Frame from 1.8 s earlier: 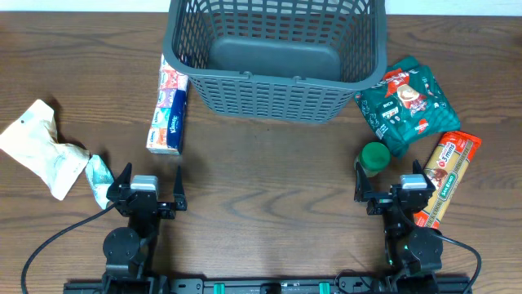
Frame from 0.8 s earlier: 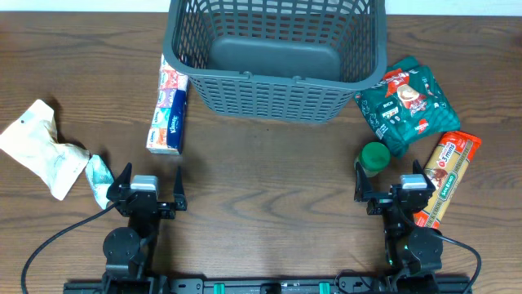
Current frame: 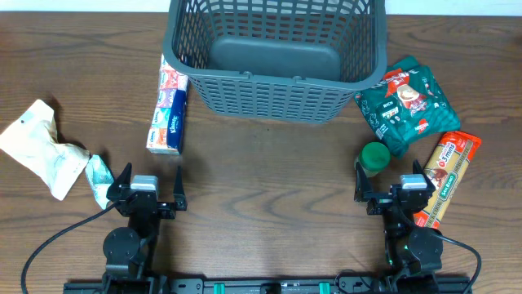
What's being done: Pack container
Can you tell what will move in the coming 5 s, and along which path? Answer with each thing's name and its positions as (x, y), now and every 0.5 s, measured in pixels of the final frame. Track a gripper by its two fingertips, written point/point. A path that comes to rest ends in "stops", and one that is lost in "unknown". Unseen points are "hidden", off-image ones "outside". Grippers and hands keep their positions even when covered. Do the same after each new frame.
green Nescafe coffee bag: (407, 106) (407, 106) (407, 106) (407, 106) (407, 106) (407, 106) (407, 106) (406, 105) (404, 103) (399, 101) (397, 100)
robot's left gripper: (132, 164)/(177, 168) (132, 164)/(177, 167) (121, 158)/(168, 156) (113, 110)/(163, 107) (90, 117)/(142, 115) (90, 115)/(142, 117) (91, 118)/(142, 119) (91, 121)/(143, 122) stops
robot's right gripper: (365, 164)/(409, 162) (366, 163)/(410, 162) (380, 151)/(424, 156) (423, 107)/(471, 122) (432, 69)/(465, 94) (412, 98)/(437, 128) (405, 113)/(428, 142) (400, 105)/(422, 131) (396, 106)/(417, 130) (395, 111)/(409, 126) (395, 114)/(401, 120)

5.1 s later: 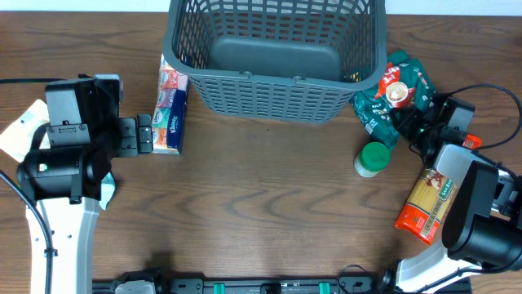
green Nescafe coffee bag: (396, 100) (396, 99) (418, 105) (468, 64) (389, 24) (308, 25) (283, 42) (288, 54) (297, 60) stops
robot's right gripper: (397, 116)/(399, 117) (398, 115)/(399, 116) (426, 112)/(427, 113) (484, 65)/(485, 66) outside (309, 16)/(310, 15) (296, 51)/(296, 51) (286, 51)/(307, 34) (321, 11)/outside (422, 56)/(462, 79) (406, 111)/(448, 132)

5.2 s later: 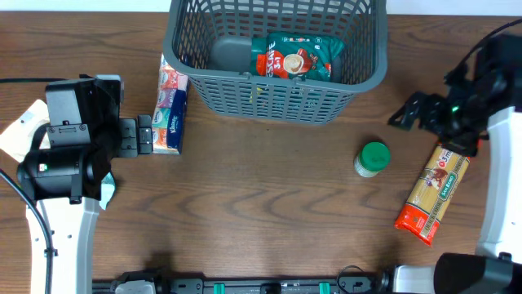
green-lidded jar: (372, 159) (372, 159) (372, 159) (372, 160) (374, 161) (377, 157) (400, 114) (405, 47) (351, 32) (323, 61) (325, 72)
robot's right gripper: (394, 125)/(434, 143) (357, 142)/(393, 152) (357, 153)/(393, 163) (357, 157)/(392, 167) (365, 159)/(385, 164) (366, 158)/(385, 164) (390, 110)/(412, 117) (412, 22)/(442, 24) (320, 34)/(342, 27) (306, 67)/(331, 58) (304, 49)/(340, 34)

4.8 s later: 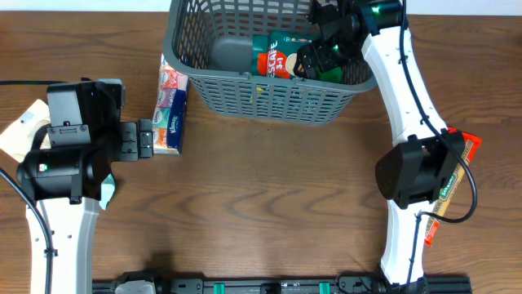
orange spaghetti packet: (438, 185) (438, 185) (438, 185) (438, 185) (438, 185) (438, 185) (437, 158) (435, 124) (398, 92) (338, 62) (289, 42)
robot's right gripper: (301, 68)/(335, 56) (390, 4)/(445, 5) (492, 70)/outside (453, 156)/(492, 188) (435, 173)/(468, 199) (422, 178)/(453, 203) (439, 180)/(443, 183) (423, 151)/(423, 151) (413, 33)/(413, 33) (328, 4)/(328, 4) (278, 48)/(278, 48)

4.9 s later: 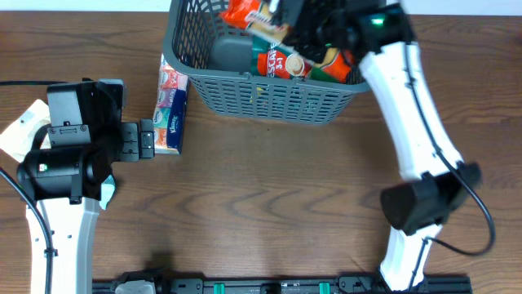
green-lidded jar: (325, 73) hidden hidden (332, 85) stops
orange spaghetti packet: (290, 38) (286, 58) (282, 78) (272, 95) (268, 100) stops
Kleenex tissue multipack: (168, 105) (168, 105) (168, 105) (168, 105) (168, 105) (168, 105) (168, 105) (168, 105) (168, 105) (168, 105) (148, 93)
robot's left gripper: (95, 128)/(146, 131) (95, 129)/(146, 132) (95, 129)/(146, 132) (96, 130)/(146, 133) (89, 122)/(142, 120) (101, 82)/(148, 76) (119, 89)/(159, 82) (132, 94)/(169, 89) (153, 99)/(187, 99) (158, 105)/(190, 105) (169, 113)/(177, 113)
robot's right gripper: (285, 37)/(285, 37) (275, 72)/(275, 72) (278, 88)/(280, 82) (268, 87)/(277, 55) outside outside/(501, 2) (452, 8)/(506, 13) (449, 11)/(503, 16) (448, 14)/(502, 19) stops

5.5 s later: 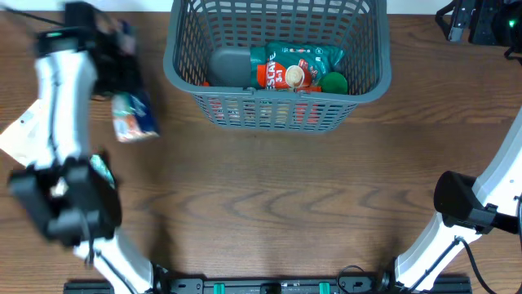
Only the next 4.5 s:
Kleenex tissue multipack: (129, 82) (128, 49) (214, 34) (245, 44) (259, 61) (257, 68) stops
robot's left gripper: (122, 84)/(133, 81) (131, 21)/(146, 26) outside/(222, 14) (249, 22)/(252, 34) (249, 64)/(253, 80) (245, 59)/(253, 96) (234, 29)/(248, 69) outside/(194, 26) (12, 142)/(72, 122) (75, 185)/(117, 164)
robot's right gripper: (448, 15)/(501, 20) (450, 14)/(503, 19) outside outside stops

